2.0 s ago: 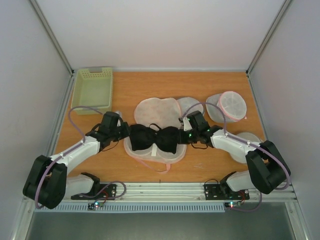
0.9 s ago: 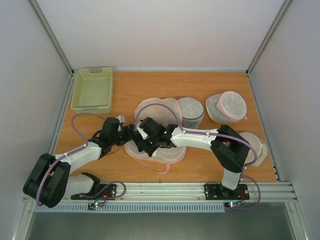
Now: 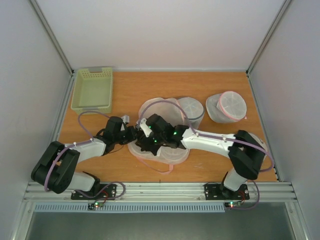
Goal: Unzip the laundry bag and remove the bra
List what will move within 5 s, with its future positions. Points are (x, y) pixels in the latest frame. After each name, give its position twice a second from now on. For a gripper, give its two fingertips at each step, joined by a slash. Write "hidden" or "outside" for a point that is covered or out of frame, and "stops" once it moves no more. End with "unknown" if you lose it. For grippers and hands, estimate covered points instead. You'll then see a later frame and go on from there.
black bra: (146, 142) (146, 128) (143, 113) (112, 81) (100, 78) (95, 85) (94, 88) stops
pink patterned clamshell laundry bag: (159, 131) (160, 131) (160, 131) (160, 131) (160, 131) (160, 131) (160, 131) (160, 131) (160, 131) (159, 125) (153, 118)
robot's left gripper: (141, 132)/(141, 132) (142, 121)/(142, 121) (138, 109)/(138, 109) (108, 73)/(108, 73) (88, 69)/(88, 68) (78, 88)/(92, 78) (87, 82)/(104, 74) (120, 136)/(136, 132) (131, 142)/(134, 141) (136, 125)/(136, 125) (138, 109)/(139, 109)
robot's right gripper: (136, 140)/(143, 135) (157, 118)/(167, 115) (161, 119)/(172, 116) (163, 118)/(174, 115) (164, 119)/(175, 115) (169, 113)/(181, 110) (169, 91)/(183, 90) (171, 97)/(179, 95) (175, 98)/(175, 98) (165, 102)/(165, 102) (165, 128)/(165, 128)

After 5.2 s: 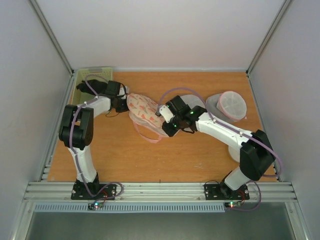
pink patterned clamshell laundry bag: (150, 116) (147, 116) (147, 116) (149, 117) (148, 117) (140, 117) stops
robot's left gripper: (134, 105)/(135, 105) (121, 105)/(130, 104) (108, 87)/(122, 85) (131, 108)/(143, 109) (130, 112)/(142, 114) (118, 114)/(131, 115) (113, 94)/(131, 95) (86, 107)/(106, 103) (81, 108)/(100, 103) (91, 110)/(109, 109) (92, 109)/(110, 108)
robot's right gripper: (164, 126)/(164, 126) (163, 129)/(163, 129) (159, 129)/(159, 129) (155, 128)/(166, 121) (159, 113)/(176, 106) (164, 108)/(182, 102) (187, 92)/(205, 92) (213, 97)/(231, 101) (219, 114)/(236, 120) (217, 110)/(235, 114) (215, 103)/(232, 107)

